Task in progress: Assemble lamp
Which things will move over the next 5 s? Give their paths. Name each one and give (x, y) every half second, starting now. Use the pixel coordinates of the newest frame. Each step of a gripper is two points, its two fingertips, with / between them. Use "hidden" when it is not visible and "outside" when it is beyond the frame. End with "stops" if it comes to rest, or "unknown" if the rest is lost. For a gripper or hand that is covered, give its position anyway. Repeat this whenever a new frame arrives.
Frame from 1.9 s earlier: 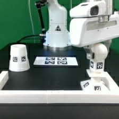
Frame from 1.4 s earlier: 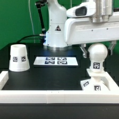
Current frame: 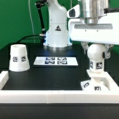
gripper: (90, 55)/(105, 57) (94, 54)/(104, 58) (100, 54)/(101, 59) (99, 53)/(103, 59) (92, 54)/(106, 57) (87, 56)/(107, 56) (87, 55)/(110, 53) (87, 56)/(107, 53) (92, 58)/(104, 53) (95, 59)/(101, 54) (93, 59)/(102, 55)

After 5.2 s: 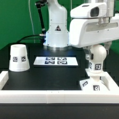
gripper: (91, 59)/(103, 55) (88, 58)/(106, 56) (87, 57)/(106, 57) (87, 56)/(105, 58) (92, 55)/(103, 59) (95, 55)/(100, 60) (96, 55)/(102, 60) (93, 55)/(109, 59) (90, 55)/(111, 57) (87, 57)/(109, 55) (89, 59)/(108, 55)

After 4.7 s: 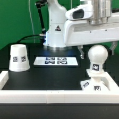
white lamp bulb: (97, 59) (98, 59) (98, 59) (98, 59) (98, 59) (97, 59) (97, 59) (97, 59) (96, 59) (94, 59) (92, 59)
white lamp base: (96, 85) (96, 85) (96, 85) (96, 85) (96, 85) (95, 85) (95, 85) (96, 85) (94, 85) (91, 85) (90, 86)
gripper: (86, 58)/(108, 55) (91, 59)/(107, 54) (93, 60)/(103, 54) (95, 60)/(100, 54) (94, 60)/(98, 55) (90, 59)/(100, 55) (88, 58)/(104, 56) (88, 57)/(106, 57) (89, 56)/(106, 58) (89, 55)/(104, 58) (88, 55)/(105, 59)

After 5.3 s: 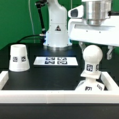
gripper: (87, 54)/(106, 58) (80, 52)/(99, 54) (59, 52)/(78, 53) (59, 52)/(78, 53) (50, 47)/(68, 47) (35, 43)/(52, 43) (33, 44)/(50, 43) (23, 42)/(39, 41) (21, 45)/(38, 44) (21, 48)/(37, 47) (23, 50)/(34, 49)

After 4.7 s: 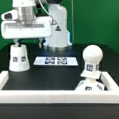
white lamp shade: (19, 58) (20, 58) (23, 57) (30, 53) (42, 44) (48, 41) (55, 38) (67, 30) (76, 24) (82, 27) (90, 33)
gripper: (21, 49)/(37, 48) (25, 50)/(32, 50) (28, 50)/(29, 50) (36, 46)/(37, 45) (51, 33)/(52, 33) (52, 32)/(54, 32) (61, 28)/(63, 28) (80, 15)/(82, 14) (84, 13)/(86, 12) (92, 14)/(94, 14) (106, 23)/(108, 23)

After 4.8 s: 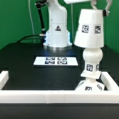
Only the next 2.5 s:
white lamp shade: (90, 29) (90, 38) (90, 46) (90, 58) (90, 62) (90, 62)
gripper: (101, 17)/(103, 17) (108, 29)/(109, 29) (104, 38)/(106, 38) (98, 40)/(103, 40) (86, 35)/(109, 33) (88, 26)/(111, 25)

